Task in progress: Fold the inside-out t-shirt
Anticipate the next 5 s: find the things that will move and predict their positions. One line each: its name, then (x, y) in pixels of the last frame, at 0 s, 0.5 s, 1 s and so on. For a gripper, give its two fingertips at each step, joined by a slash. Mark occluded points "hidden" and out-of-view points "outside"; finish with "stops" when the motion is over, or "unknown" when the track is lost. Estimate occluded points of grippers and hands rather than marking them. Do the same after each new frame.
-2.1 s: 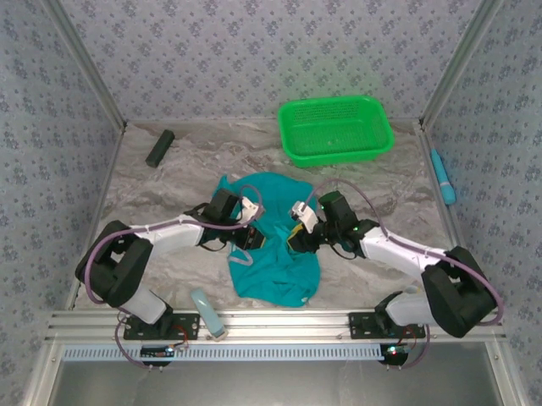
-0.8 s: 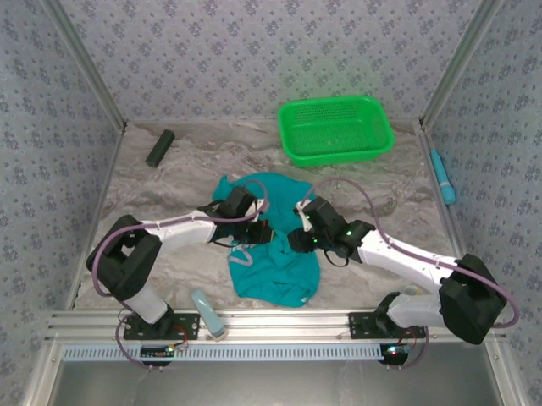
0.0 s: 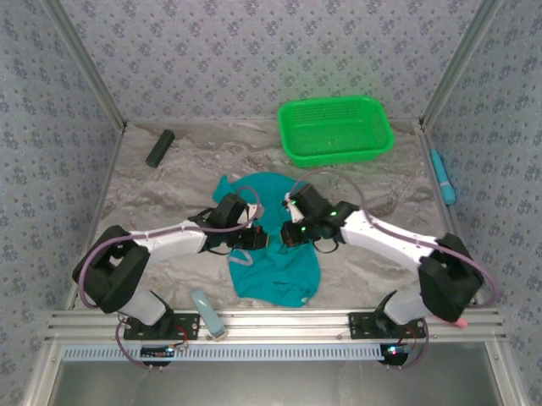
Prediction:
robot's left gripper: (267, 243)/(267, 243) (264, 242)/(264, 242) (266, 239)/(266, 239) (265, 239)/(265, 239) (260, 245)/(264, 247) (270, 240)/(277, 249) (274, 236)/(278, 250) (289, 232)/(289, 232) (284, 211)/(284, 211) (284, 227)/(284, 227) (281, 231)/(281, 231)
robot's right gripper: (284, 239)/(284, 239) (304, 241)/(312, 240) (288, 245)/(299, 243) (288, 242)/(289, 242) (307, 263)/(312, 263) (301, 245)/(312, 244) (303, 246)/(303, 246) (304, 237)/(304, 237) (296, 256)/(302, 247) (280, 259)/(282, 245) (273, 256)/(275, 242)

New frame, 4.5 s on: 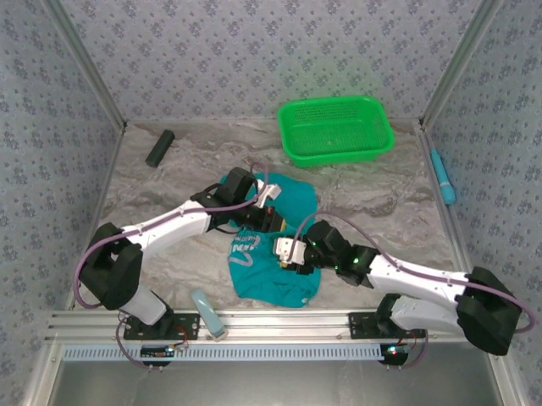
robot's left gripper: (284, 227)/(284, 227) (281, 231)/(281, 231) (281, 228)/(281, 228) (270, 230)/(270, 230) (271, 232)/(271, 232) (266, 242)/(266, 242) (268, 243)/(268, 243) (271, 244)/(271, 244) (273, 246)/(273, 246) stops
robot's right gripper: (280, 259)/(282, 246) (273, 256)/(275, 242) (266, 250)/(266, 250) (269, 248)/(269, 248) (267, 298)/(263, 292) (278, 258)/(280, 246) (281, 247)/(281, 246) (303, 239)/(311, 234) (291, 244)/(302, 244) (287, 250)/(292, 251) (291, 251)/(301, 253)

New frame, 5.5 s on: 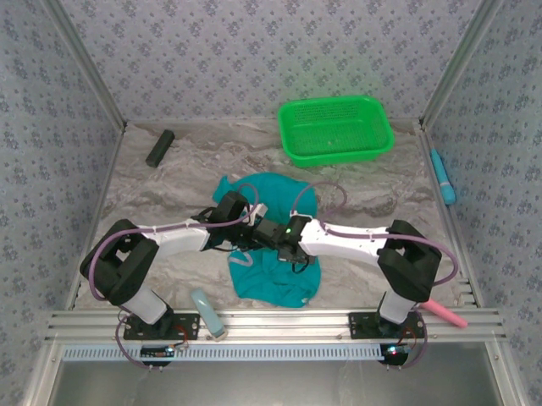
teal t-shirt: (273, 238) (272, 238) (271, 237) (271, 236) (271, 236) (270, 237) (269, 238) (268, 239) (263, 233) (257, 231) (251, 232)
robot's left gripper: (276, 244)/(276, 244) (273, 197)/(273, 197) (253, 188)/(257, 189) (226, 193)/(232, 193) (234, 220)/(242, 216) (242, 214)/(249, 210) (214, 220)/(221, 214) (216, 252)/(225, 245) (238, 251)/(239, 251) (224, 227)/(228, 226) (216, 236)/(221, 235)
robot's right gripper: (300, 252)/(300, 252) (293, 208)/(293, 208) (251, 263)/(256, 261) (269, 263)/(280, 256) (274, 230)/(287, 226) (265, 222)/(265, 222) (205, 268)/(213, 261) (238, 231)/(250, 225) (258, 291)/(263, 285) (250, 245)/(257, 236) (259, 263)/(267, 255)

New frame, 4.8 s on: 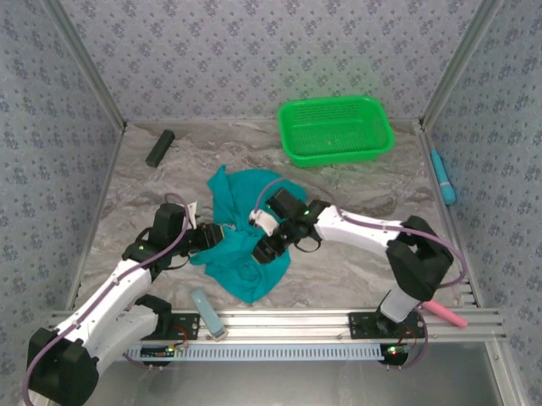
teal t-shirt: (251, 232) (251, 232) (251, 232) (251, 232) (250, 209) (250, 186) (279, 203) (270, 204) (239, 213) (263, 226) (263, 240)
robot's left gripper: (216, 235)/(222, 233) (220, 233)/(220, 233) (224, 226)/(224, 226) (228, 231)/(228, 231) (220, 216)/(220, 216) (195, 155)/(195, 155) (203, 166)/(203, 166) (187, 152)/(187, 152) (163, 160)/(163, 160) (198, 117)/(198, 117) (194, 161)/(204, 167)
robot's right gripper: (255, 258)/(263, 250) (267, 223)/(279, 216) (250, 186)/(264, 185) (255, 192)/(256, 192) (257, 180)/(258, 180) (306, 127)/(307, 127) (361, 151)/(361, 151) (330, 146)/(330, 146) (314, 163)/(315, 162) (320, 128)/(321, 128) (285, 170)/(298, 172)

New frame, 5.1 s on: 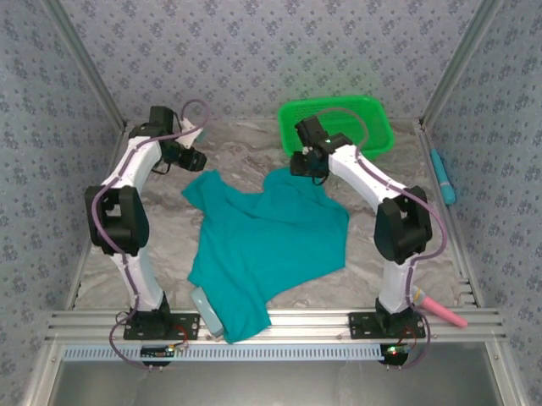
teal t-shirt: (263, 243) (263, 243) (256, 233) (249, 228) (249, 228) (269, 235) (276, 236) (279, 235) (276, 225) stops
robot's left gripper: (193, 160)/(203, 164) (205, 202)/(215, 200) (198, 188)/(205, 188) (185, 165)/(198, 168) (187, 181)/(199, 181) (192, 176)/(204, 177) (206, 181)/(217, 180) (213, 169)/(213, 170) (227, 146)/(233, 152) (214, 171)/(224, 171) (224, 175)/(224, 175)
robot's right gripper: (296, 170)/(309, 171) (320, 203)/(331, 202) (338, 227)/(338, 227) (328, 232)/(341, 236) (323, 239)/(323, 239) (321, 229)/(337, 231) (335, 251)/(348, 258) (358, 239)/(358, 239) (355, 239)/(364, 242) (356, 241)/(370, 247) (349, 244)/(362, 252)

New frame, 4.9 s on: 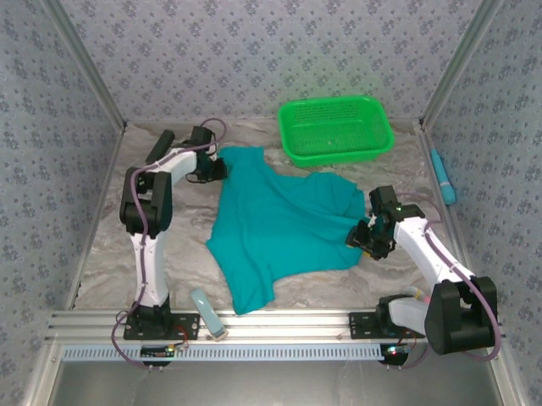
teal t-shirt: (276, 225) (276, 225) (274, 224) (274, 225) (274, 225) (279, 224) (289, 220) (294, 219) (294, 220) (288, 226) (289, 227)
robot's left gripper: (221, 178)/(225, 177) (214, 171)/(214, 171) (218, 172)/(226, 179) (208, 186)/(232, 180) (197, 199)/(213, 186) (192, 200)/(208, 187) (207, 203)/(225, 193) (227, 199)/(235, 195) (227, 194)/(227, 194) (197, 179)/(205, 175) (213, 220)/(219, 218)
robot's right gripper: (350, 245)/(363, 253) (353, 243)/(366, 251) (352, 239)/(365, 246) (331, 235)/(345, 237) (218, 240)/(230, 231) (220, 250)/(220, 250) (287, 234)/(287, 234) (295, 239)/(296, 239) (292, 236)/(293, 236) (270, 246)/(272, 245) (270, 239)/(273, 237)

